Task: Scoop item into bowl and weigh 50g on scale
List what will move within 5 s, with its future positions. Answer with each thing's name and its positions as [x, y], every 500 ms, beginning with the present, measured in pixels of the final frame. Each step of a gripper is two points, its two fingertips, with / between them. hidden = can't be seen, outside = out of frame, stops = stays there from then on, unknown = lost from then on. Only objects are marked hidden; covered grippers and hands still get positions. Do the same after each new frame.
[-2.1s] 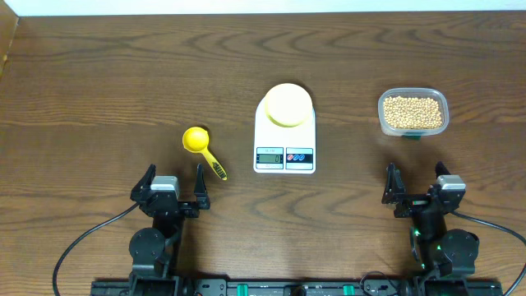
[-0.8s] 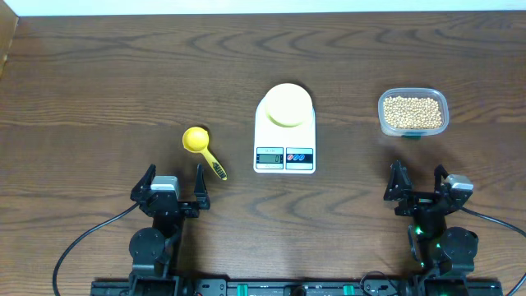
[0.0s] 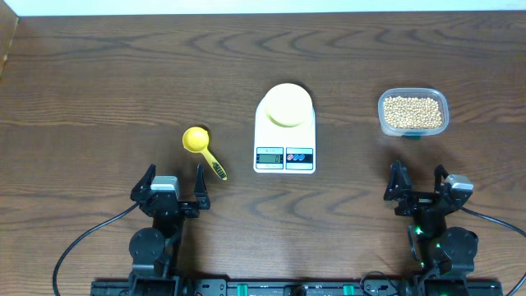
robot's left gripper: [156, 166]/[199, 167] [198, 165]/[228, 177] [170, 174]/[210, 171] [191, 179]/[227, 166] [177, 172]/[214, 162] [185, 173]/[216, 155] [203, 167]/[230, 153] [209, 159]/[232, 150] [214, 154]/[230, 147] [190, 154]/[209, 143] [195, 158]/[207, 152]

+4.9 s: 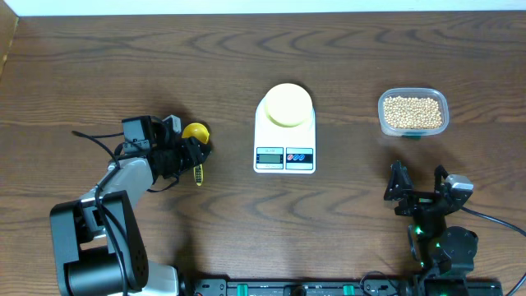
yellow measuring scoop: [196, 147] [196, 146] [196, 154] [207, 134] [216, 118] [226, 101] [235, 85] [261, 57] [270, 57] stops
robot's left gripper: [193, 157]/[208, 150] [199, 160]/[205, 157] [204, 160]/[206, 160] [208, 141]/[209, 141] [206, 119]/[206, 119] [220, 112]/[220, 112] [240, 102]/[240, 101] [269, 76]/[269, 76] [278, 77]/[278, 77] stops
robot's right gripper: [396, 162]/[436, 167] [396, 162]/[436, 167] [396, 162]/[436, 167] [396, 162]/[436, 167] [401, 156]/[434, 157] [404, 147]/[424, 138] [360, 106]/[377, 102] [305, 121]/[308, 118] [294, 113]/[298, 112] [287, 109]/[289, 108] [289, 107]/[289, 107]

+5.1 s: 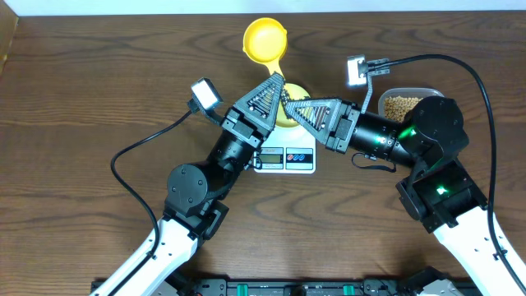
yellow measuring scoop: [270, 56] [291, 49] [328, 84] [313, 120] [292, 138] [294, 141] [294, 143] [293, 144] [296, 127] [294, 119] [293, 120]
robot's left gripper: [278, 77]/[278, 77] [281, 86]/[287, 81] [276, 141]/[304, 140] [257, 130]/[291, 132] [262, 135]/[286, 130] [260, 132]/[279, 124] [269, 132]/[276, 128] [274, 132]/[275, 131] [275, 125]/[275, 124] [273, 120]/[274, 119] [275, 126]/[276, 125]
robot's right gripper: [289, 106]/[289, 106] [308, 97]/[308, 97] [338, 121]/[338, 121] [337, 148]/[337, 148] [321, 164]/[321, 164] [326, 171]/[326, 171] [324, 175]/[324, 175] [323, 175]/[323, 175] [319, 169]/[322, 165] [317, 165]/[338, 148] [321, 140]/[337, 126]

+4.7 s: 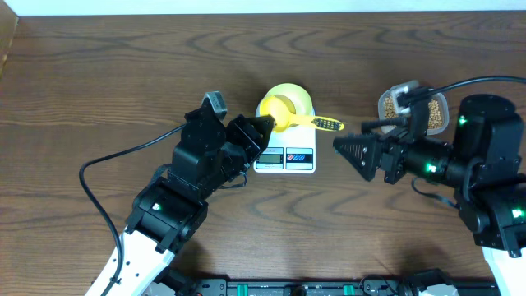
yellow measuring scoop: [292, 117] [294, 122] [295, 122] [295, 122] [302, 116] [359, 97] [422, 95] stops
robot's left gripper: [271, 120]/[272, 119] [275, 126]/[276, 125] [276, 126]/[276, 125] [276, 126]/[276, 125] [270, 134]/[283, 117] [260, 152]/[283, 130] [259, 163]/[261, 163] [268, 156]/[269, 156] [264, 160]/[265, 160] [282, 160]/[283, 160] [289, 162]/[290, 163]
robot's right gripper: [335, 142]/[360, 128] [313, 139]/[325, 127] [313, 129]/[319, 125] [316, 124]/[319, 122] [319, 121]/[319, 121] [367, 92]/[367, 92] [433, 99]/[433, 99] [432, 94]/[432, 94] [430, 99]/[430, 99] [431, 94]/[431, 94] [431, 95]/[431, 95]

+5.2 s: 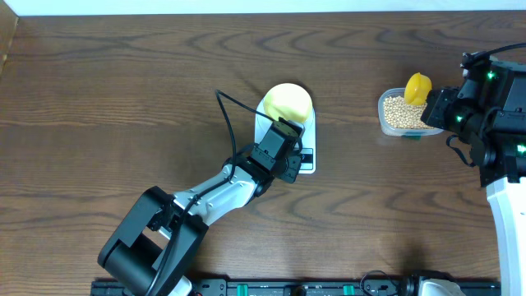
robot's left gripper: [291, 156]/[292, 156] [290, 152]/[291, 153] [289, 153]/[291, 154] [289, 155]/[290, 156] [290, 154]/[291, 155] [288, 156]/[289, 156] [287, 156]/[288, 157] [286, 158]/[287, 158] [286, 157]/[287, 158] [280, 151]/[282, 151] [289, 165]/[290, 166]

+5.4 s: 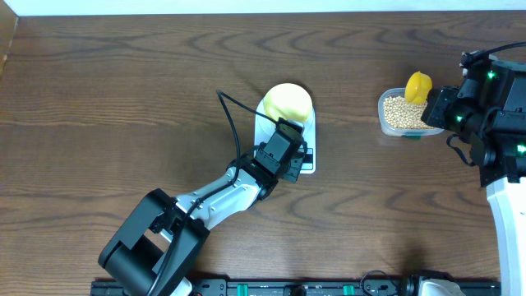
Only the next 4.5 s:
robot's left gripper: [289, 153]/[290, 154] [288, 155]/[290, 155] [289, 155]/[290, 155] [289, 156]/[289, 156] [290, 157]/[291, 157] [287, 158]/[288, 158] [287, 158]/[288, 158] [287, 158]/[288, 158] [279, 154]/[280, 154] [285, 167]/[286, 168]

